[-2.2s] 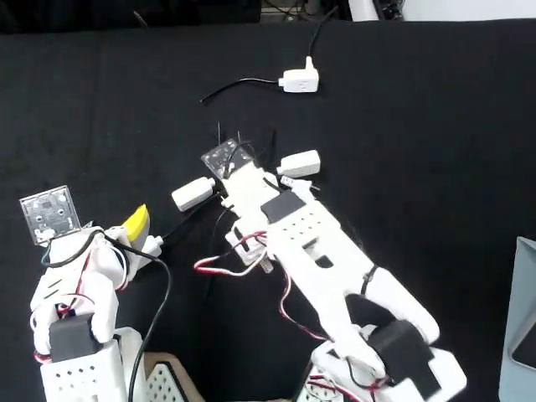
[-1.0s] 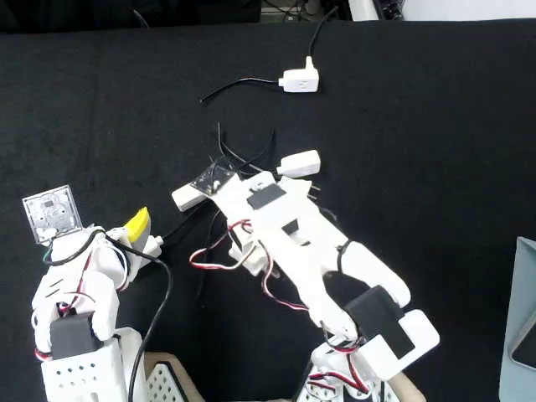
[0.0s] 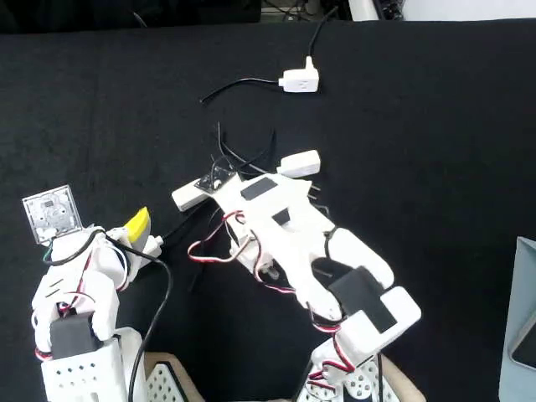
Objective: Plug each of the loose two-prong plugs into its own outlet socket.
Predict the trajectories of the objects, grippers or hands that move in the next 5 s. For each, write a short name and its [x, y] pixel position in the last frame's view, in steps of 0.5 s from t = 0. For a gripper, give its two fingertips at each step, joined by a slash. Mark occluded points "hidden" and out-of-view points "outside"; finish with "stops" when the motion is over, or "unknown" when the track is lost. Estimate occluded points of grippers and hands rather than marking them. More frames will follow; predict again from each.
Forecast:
white outlet socket with black cord: [193, 193] [193, 193] [193, 193] [193, 193] [193, 193] [193, 193] [193, 193] [193, 193] [193, 192] [188, 186] [184, 180]
white two-prong plug with black cord: hidden hidden [211, 224] [214, 227] [220, 233] [228, 232] [240, 222] [252, 211] stops
left gripper: [146, 207]/[95, 223] [146, 207]/[95, 223] [150, 197]/[97, 212] [194, 198]/[139, 200] [206, 206]/[149, 203] [210, 209]/[156, 201] [204, 204]/[158, 194] [198, 199]/[160, 186] [202, 198]/[175, 184] [201, 195]/[177, 181] [193, 185]/[170, 174]
right gripper: [244, 237]/[254, 229] [239, 229]/[250, 221] [209, 232]/[220, 222] [207, 237]/[220, 225] [209, 240]/[222, 228] [215, 238]/[228, 226] [227, 226]/[241, 216] [239, 215]/[254, 206] stops

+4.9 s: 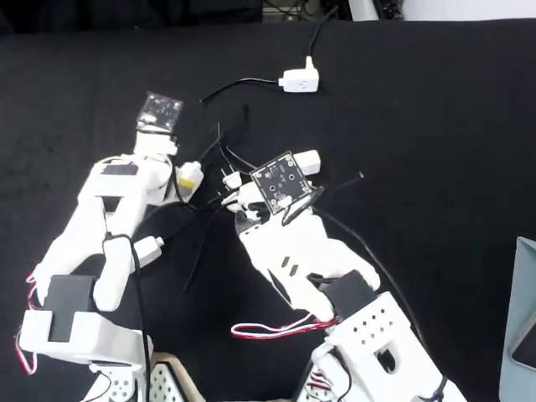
white outlet socket with black cord: [185, 181] [177, 178] [170, 175] [169, 185] [179, 227] [174, 265] stops
left gripper: [194, 186]/[172, 175] [189, 181]/[165, 172] [184, 176]/[159, 170] [183, 185]/[158, 178] [195, 229]/[169, 219] [186, 267]/[159, 254] [170, 252]/[132, 242] [144, 246]/[103, 244] [115, 247]/[75, 255] [104, 246]/[65, 259] [100, 245]/[63, 260]
right gripper: [240, 219]/[255, 209] [240, 219]/[255, 209] [240, 219]/[255, 209] [240, 219]/[255, 209] [240, 219]/[255, 209] [239, 219]/[254, 209] [239, 219]/[254, 210] [218, 245]/[230, 233] [184, 261]/[193, 248] [165, 263]/[174, 250] [154, 265]/[163, 252]

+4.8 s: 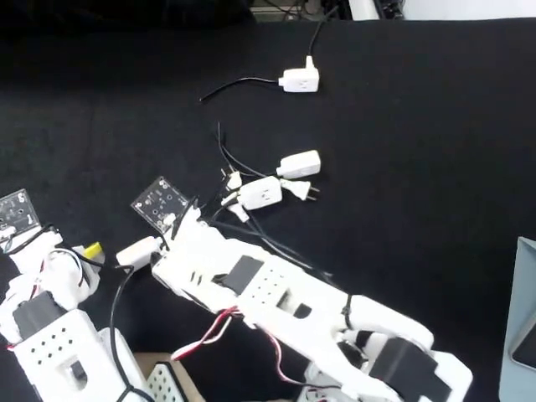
white outlet socket with black cord: [173, 265] hidden hidden hidden hidden hidden hidden [211, 197] [213, 151] hidden hidden
white two-prong plug with black cord: [298, 188] [298, 188] [298, 188] [298, 188] [298, 188] [298, 188] [300, 187] [304, 178] [297, 188] stops
right gripper: [156, 263]/[165, 250] [151, 267]/[159, 255] [156, 271]/[163, 257] [161, 271]/[168, 257] [166, 272]/[172, 258] [171, 272]/[177, 258] [173, 265]/[179, 250] [193, 217]/[202, 203] [188, 166]/[201, 154] [251, 134]/[265, 126] [301, 108]/[317, 103]

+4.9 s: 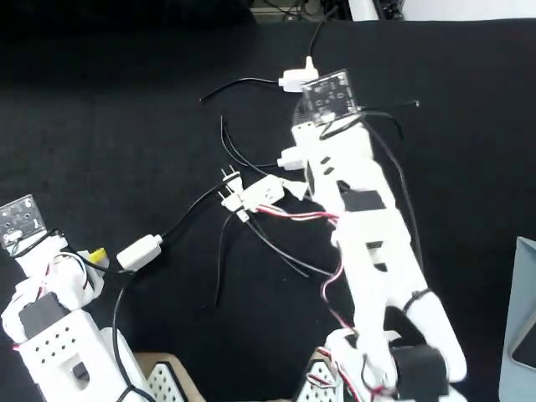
right gripper: [299, 108]/[315, 103] [308, 109]/[325, 105] [314, 112]/[344, 107] [308, 166]/[338, 159] [286, 188]/[313, 178] [286, 193]/[307, 184] [289, 193]/[302, 186] [290, 187]/[302, 181] [242, 231]/[252, 222] [224, 256]/[233, 246] [221, 255]/[237, 240]

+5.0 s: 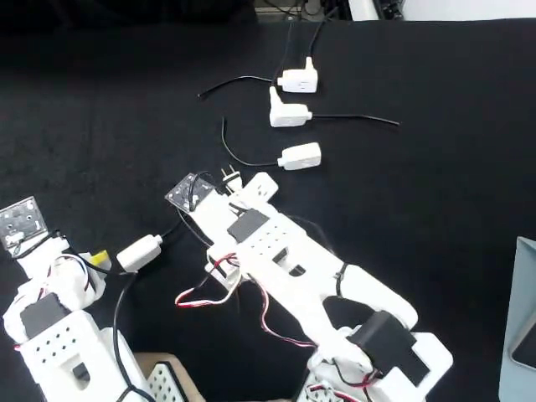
right gripper: [221, 255]/[237, 240] [225, 254]/[244, 238] [221, 250]/[240, 234] [219, 246]/[238, 230] [218, 244]/[237, 228] [218, 244]/[237, 229] [220, 245]/[237, 230] [220, 243]/[238, 229] [222, 242]/[238, 229] [227, 241]/[238, 232] [221, 240]/[232, 230]

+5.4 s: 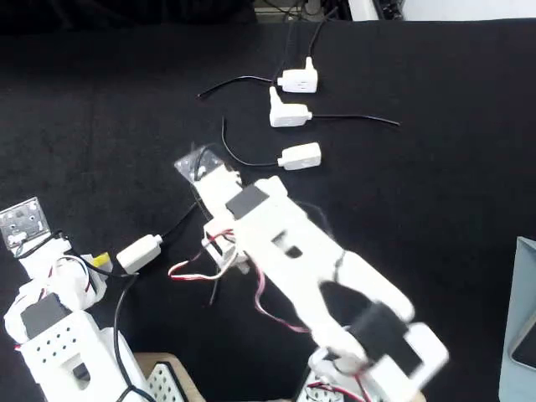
white outlet socket with black cord: [265, 193] [265, 193] [265, 193] [265, 193] [265, 193] [266, 193] [266, 193] [264, 193] [252, 191] [232, 207] [215, 250]
white two-prong plug with black cord: hidden hidden [223, 235] hidden hidden [298, 193] [326, 187] [348, 183] stops
left gripper: [108, 254]/[70, 267] [153, 216]/[104, 225] [204, 197]/[150, 201] [227, 213]/[172, 205] [228, 219]/[172, 205] [230, 209]/[179, 197] [259, 204]/[218, 188] [280, 199]/[249, 181] [268, 193]/[244, 180] [249, 214]/[224, 200] [235, 255]/[209, 240]
right gripper: [219, 234]/[230, 224] [218, 238]/[230, 227] [214, 248]/[228, 235] [220, 246]/[234, 234] [246, 226]/[260, 216] [287, 199]/[303, 192] [314, 189]/[331, 185] [337, 181]/[354, 180] stops

